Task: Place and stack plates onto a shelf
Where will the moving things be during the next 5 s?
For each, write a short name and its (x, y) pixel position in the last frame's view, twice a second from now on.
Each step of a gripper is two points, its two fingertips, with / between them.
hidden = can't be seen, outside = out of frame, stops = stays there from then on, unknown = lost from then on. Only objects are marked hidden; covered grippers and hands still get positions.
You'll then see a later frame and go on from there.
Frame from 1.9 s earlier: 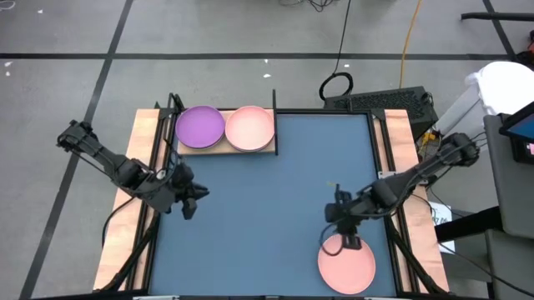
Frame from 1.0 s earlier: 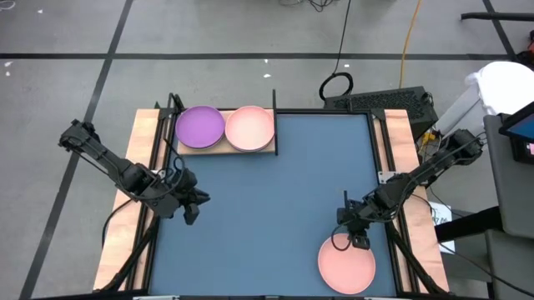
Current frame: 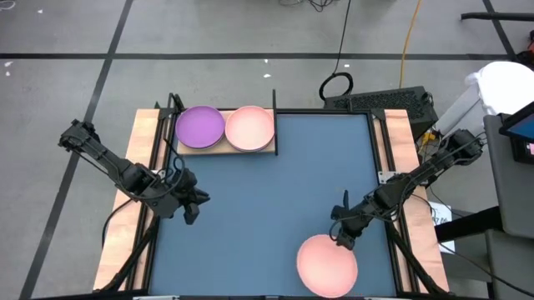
pink plate: (327, 266) (309, 250) (290, 222) (281, 205) (280, 187) (280, 170) (278, 161) (276, 157) (275, 156) (266, 143) (242, 115)
robot's left gripper: (209, 196)/(210, 199) (211, 197)/(212, 200) (214, 200)/(216, 205) (224, 191)/(228, 198) (234, 173)/(240, 178) (244, 175)/(252, 177) (247, 162)/(254, 165) (250, 157)/(254, 158) (252, 156)/(253, 156) (244, 144)/(245, 144) (219, 116)/(219, 116)
robot's right gripper: (338, 245)/(338, 245) (328, 236)/(328, 236) (314, 217)/(314, 217) (304, 198)/(304, 198) (305, 178)/(305, 178) (304, 161)/(304, 161) (302, 154)/(302, 154) (300, 151)/(301, 151) (296, 150)/(300, 149) (302, 148)/(310, 145) (305, 149)/(313, 145)

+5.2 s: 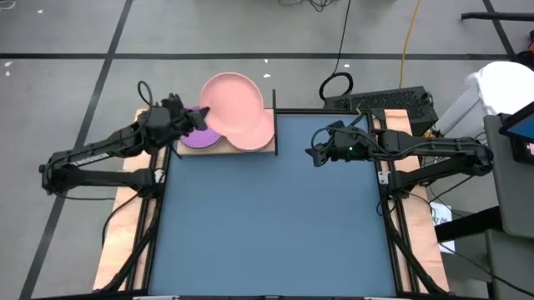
pink plate: (232, 104) (219, 86) (213, 89) (208, 91) (203, 94) (195, 112) (197, 122) (199, 126) stops
robot's left gripper: (210, 109)/(210, 109) (197, 95)/(197, 95) (185, 72)/(186, 72) (189, 74)/(189, 74) (184, 80)/(185, 81) (181, 94)/(182, 95) (188, 102)/(188, 102) (185, 103)/(186, 104) (185, 103)/(188, 107) (201, 126)/(203, 129) (207, 148)/(207, 149)
robot's right gripper: (306, 150)/(314, 147) (306, 150)/(314, 147) (303, 148)/(312, 146) (303, 148)/(311, 147) (304, 148)/(312, 147) (297, 154)/(304, 153) (296, 157)/(303, 156) (296, 157)/(303, 156) (296, 157)/(303, 156) (296, 158)/(303, 156) (296, 163)/(302, 159)

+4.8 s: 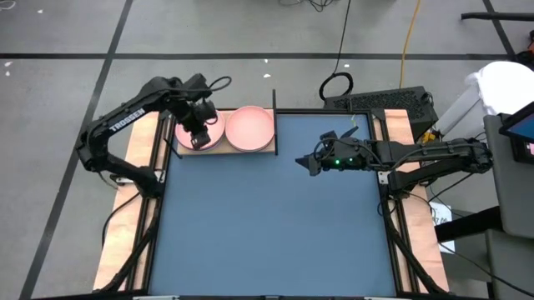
robot's left gripper: (208, 138)/(208, 139) (208, 157)/(209, 157) (210, 156)/(210, 156) (209, 156)/(209, 156) (213, 155)/(213, 156) (212, 154)/(212, 154) (211, 150)/(211, 150) (224, 163)/(224, 163) (229, 179)/(229, 179) (226, 185)/(226, 186) (222, 185)/(222, 185)
robot's right gripper: (296, 160)/(302, 157) (296, 163)/(302, 159) (295, 163)/(301, 159) (295, 163)/(301, 158) (295, 163)/(301, 157) (294, 162)/(296, 153) (294, 168)/(294, 167) (293, 170)/(293, 170) (305, 175)/(305, 175) (315, 178)/(315, 178) (316, 183)/(316, 183)

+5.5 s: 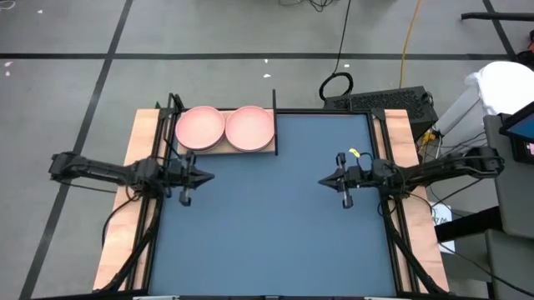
robot's right gripper: (319, 184)/(319, 184) (327, 177)/(327, 177) (335, 184)/(335, 184) stops

